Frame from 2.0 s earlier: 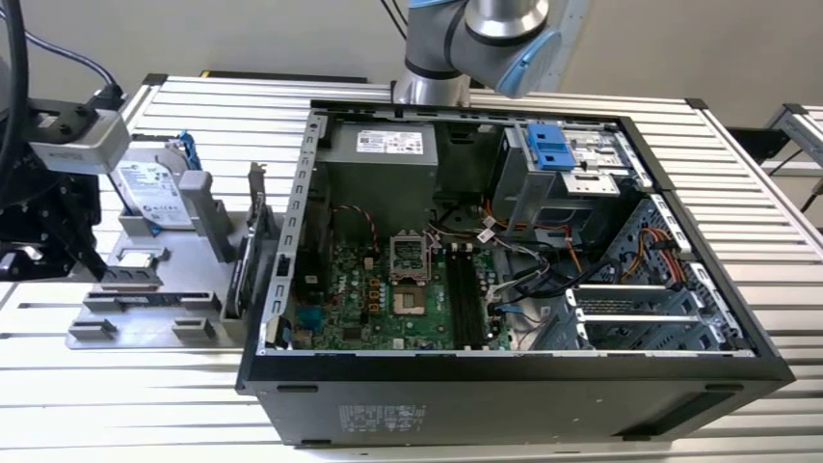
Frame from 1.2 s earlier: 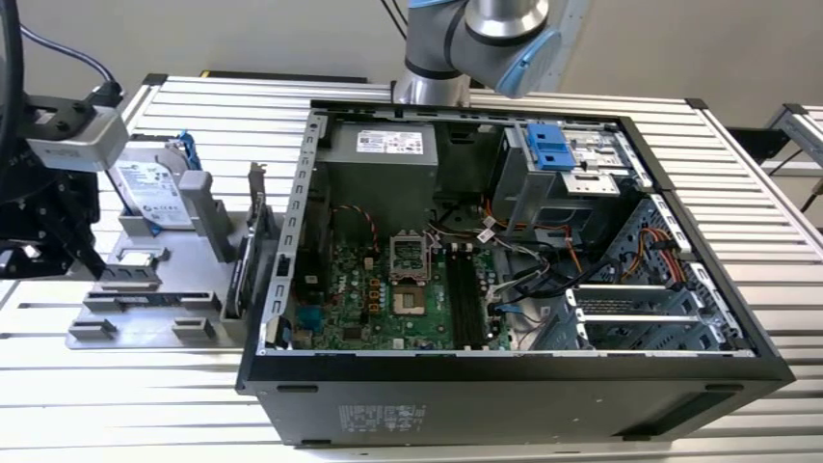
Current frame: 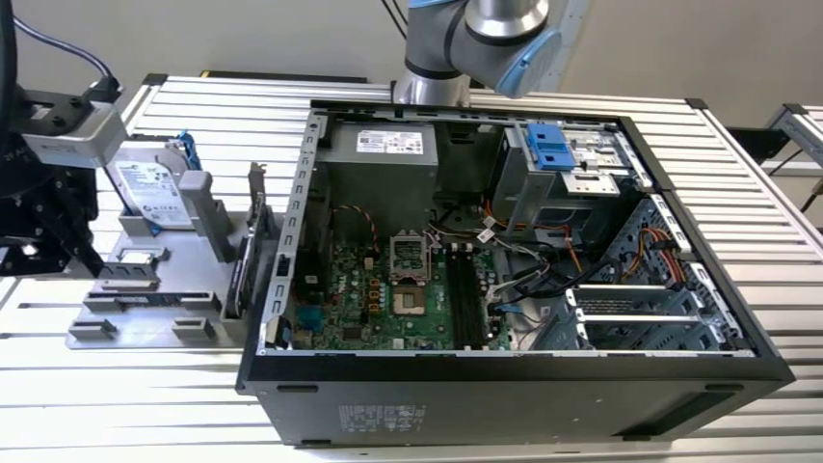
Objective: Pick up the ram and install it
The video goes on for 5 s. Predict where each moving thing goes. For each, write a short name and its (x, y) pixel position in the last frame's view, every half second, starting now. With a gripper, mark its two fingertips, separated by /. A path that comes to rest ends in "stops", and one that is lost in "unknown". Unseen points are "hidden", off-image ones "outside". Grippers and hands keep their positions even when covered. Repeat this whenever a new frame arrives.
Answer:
RAM stick: (72, 270) (71, 269) (70, 268) (69, 266) (69, 265) (68, 264) (67, 263) (66, 262) (64, 260) (62, 257) (59, 254)
gripper: (89, 272)/(89, 272) (88, 271)/(88, 271) (87, 270)/(87, 270) (86, 269)/(86, 269) (84, 268)/(84, 268) (84, 267)/(84, 267) (83, 266)/(83, 266) (82, 265)/(82, 265) (80, 262)/(80, 262) (77, 259)/(77, 259) (74, 256)/(74, 256)

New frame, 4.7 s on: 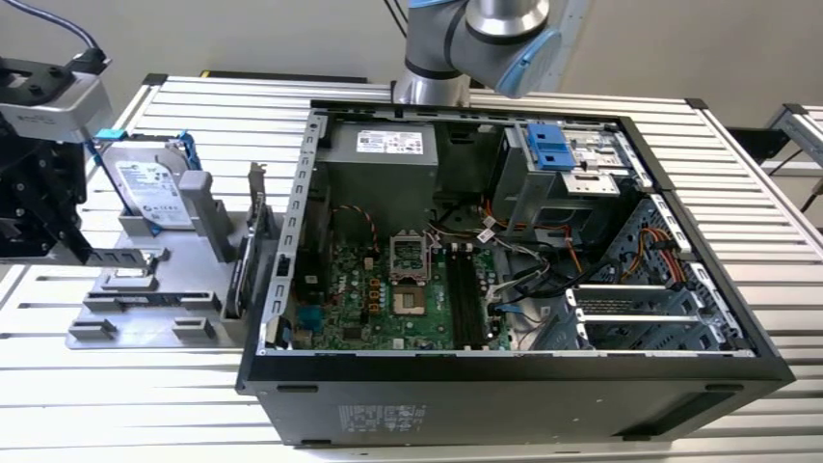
RAM stick: (60, 256) (59, 254) (57, 251) (56, 248) (54, 245) (52, 243) (50, 240) (48, 238) (46, 235) (44, 231) (41, 227)
gripper: (76, 258)/(76, 258) (73, 254)/(73, 254) (71, 252)/(71, 252) (68, 249)/(68, 249) (66, 246)/(66, 246) (64, 244)/(64, 244) (62, 242)/(62, 242) (59, 239)/(59, 239) (57, 236)/(57, 236) (54, 232)/(54, 232) (51, 227)/(51, 227)

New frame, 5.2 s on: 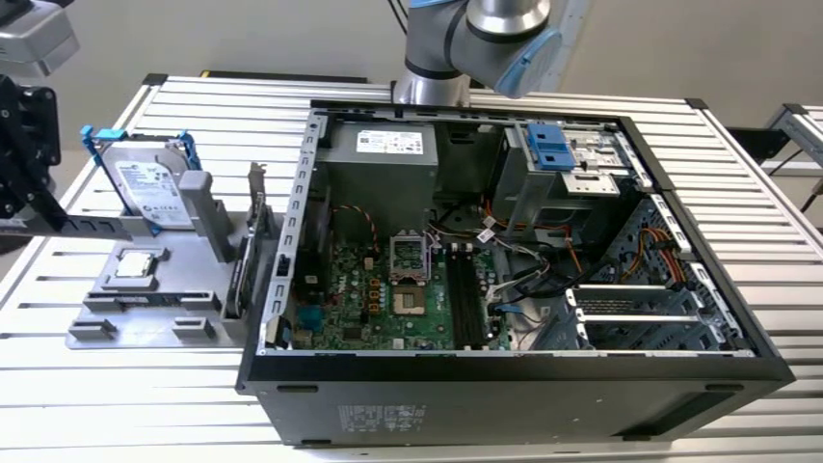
RAM stick: (40, 225) (37, 220) (35, 215) (32, 208) (31, 202) (31, 194) (33, 187) (34, 181) (35, 178) (37, 176) (45, 176)
gripper: (49, 226)/(49, 226) (47, 220)/(47, 220) (46, 214)/(46, 214) (45, 208)/(45, 208) (45, 201)/(45, 201) (45, 193)/(45, 193) (47, 186)/(47, 186) (47, 180)/(47, 180) (48, 177)/(48, 177) (51, 176)/(51, 176) (61, 177)/(61, 177)

